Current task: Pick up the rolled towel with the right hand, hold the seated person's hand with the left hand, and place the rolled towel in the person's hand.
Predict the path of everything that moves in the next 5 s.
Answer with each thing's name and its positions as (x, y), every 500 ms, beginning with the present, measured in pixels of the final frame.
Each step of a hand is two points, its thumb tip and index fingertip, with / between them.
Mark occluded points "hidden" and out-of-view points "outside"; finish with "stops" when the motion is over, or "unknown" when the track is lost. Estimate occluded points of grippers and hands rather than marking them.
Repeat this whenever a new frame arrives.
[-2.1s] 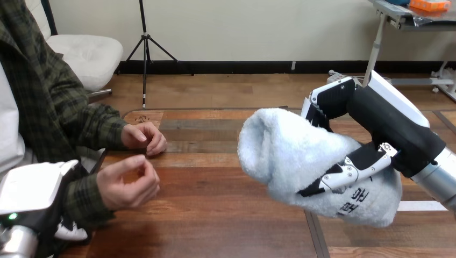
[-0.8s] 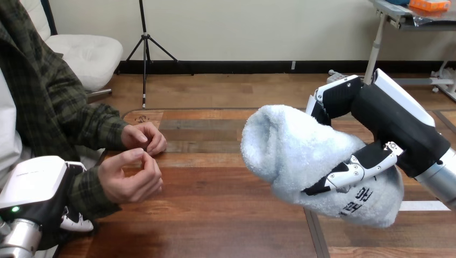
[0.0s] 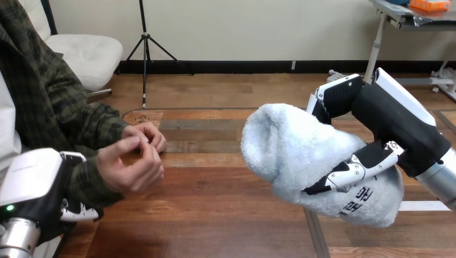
rolled white towel: (322, 165) (321, 168) (315, 172) (296, 182) (275, 184) (268, 178) (255, 173) (238, 173) (224, 172) (218, 165) (218, 159)
left robot hand: (98, 215)/(93, 167) (100, 207)/(89, 163) (102, 204)/(87, 161) (103, 204)/(88, 160) (107, 204)/(91, 161) (111, 204)/(96, 161) (116, 203)/(100, 160) (121, 202)/(105, 159) (127, 202)/(112, 158) (137, 202)/(123, 158) (147, 202)/(134, 158)
right robot hand: (302, 191)/(313, 143) (299, 194)/(310, 146) (294, 198)/(304, 151) (277, 209)/(284, 162) (258, 211)/(263, 164) (251, 205)/(255, 158) (238, 199)/(241, 153) (221, 199)/(223, 152) (206, 195)/(205, 150) (200, 186)/(198, 143) (199, 180)/(197, 137)
human hand on the left: (139, 140)/(142, 143) (130, 131)/(136, 132) (128, 127)/(135, 129) (130, 126)/(140, 129) (148, 144)/(158, 145) (146, 142)/(164, 148) (142, 133)/(171, 158) (147, 132)/(180, 192) (154, 132)/(189, 208) (153, 131)/(196, 203) (155, 130)/(198, 186)

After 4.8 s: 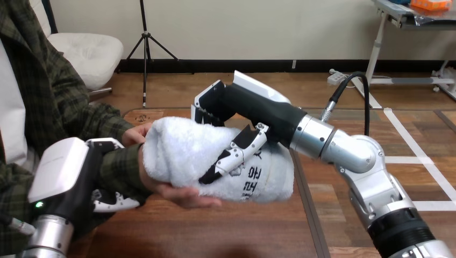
rolled white towel: (217, 160) (218, 158) (218, 157) (218, 156) (217, 157) (216, 156) (216, 156) (215, 157) (215, 157) (211, 155) (208, 155)
left robot hand: (144, 202)/(130, 158) (152, 202)/(138, 158) (159, 199)/(145, 156) (165, 198)/(150, 154) stops
right robot hand: (199, 181)/(197, 138) (199, 178)/(197, 135) (199, 178)/(197, 135) (199, 177)/(198, 135) (199, 177)/(198, 135) (197, 176)/(197, 135) (196, 176)/(196, 135) (196, 176)/(196, 135) (196, 176)/(195, 135) (197, 175)/(192, 133) (199, 170)/(189, 130)
human hand on the left: (154, 130)/(198, 191) (156, 129)/(199, 179) (156, 129)/(198, 177) (156, 129)/(197, 175) (156, 129)/(196, 174) (155, 128)/(193, 173) (155, 128)/(193, 173) stops

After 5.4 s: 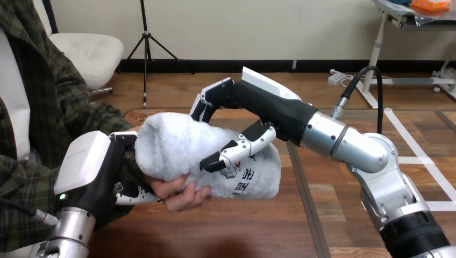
rolled white towel: (207, 157) (205, 154) (205, 150) (208, 154) (211, 161) (214, 157) (213, 151) (206, 149) (198, 147) (189, 141) (178, 134)
left robot hand: (165, 197)/(150, 151) (166, 197)/(151, 151) (168, 197)/(152, 149) (171, 197)/(155, 145) (173, 200)/(157, 135) (180, 200)/(155, 120) (190, 190)/(157, 98) (197, 190)/(163, 94) (203, 192)/(168, 92) (209, 203)/(172, 100) (216, 210)/(174, 108)
right robot hand: (200, 166)/(188, 129) (205, 160)/(188, 123) (212, 158)/(194, 109) (223, 150)/(208, 83) (233, 157)/(218, 85) (238, 167)/(226, 98) (242, 170)/(229, 103) (246, 175)/(233, 109) (249, 179)/(238, 116) (252, 182)/(242, 120) (253, 187)/(243, 124)
human hand on the left: (150, 130)/(188, 175) (150, 130)/(190, 171) (151, 130)/(199, 163) (155, 133)/(210, 165) (158, 134)/(216, 169) (162, 132)/(223, 163) (167, 133)/(226, 155) (163, 132)/(219, 153) (159, 131)/(212, 151) (154, 127)/(205, 147) (142, 119)/(194, 138)

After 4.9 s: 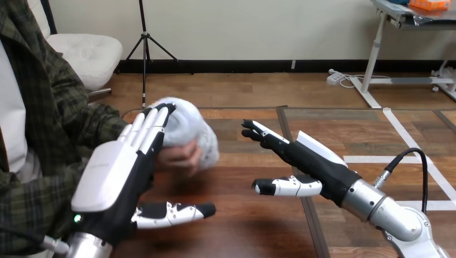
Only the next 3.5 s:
rolled white towel: (180, 135) (167, 127) (158, 123) (150, 119) (145, 114) (140, 109) (134, 106) (130, 104)
left robot hand: (215, 209)/(175, 106) (218, 212)/(171, 115) (218, 214)/(167, 120) (217, 217)/(166, 124) (217, 219)/(166, 128) (217, 221)/(166, 131) (216, 219)/(167, 129) (216, 215)/(166, 125)
right robot hand: (253, 186)/(242, 123) (255, 190)/(244, 126) (256, 191)/(244, 124) (257, 190)/(244, 121) (259, 189)/(246, 120) stops
human hand on the left: (145, 121)/(197, 140) (130, 112)/(182, 127) (121, 108)/(174, 123) (113, 105)/(166, 121) (104, 101)/(159, 113) (94, 96)/(152, 104) (89, 94)/(149, 99) (85, 91)/(144, 93)

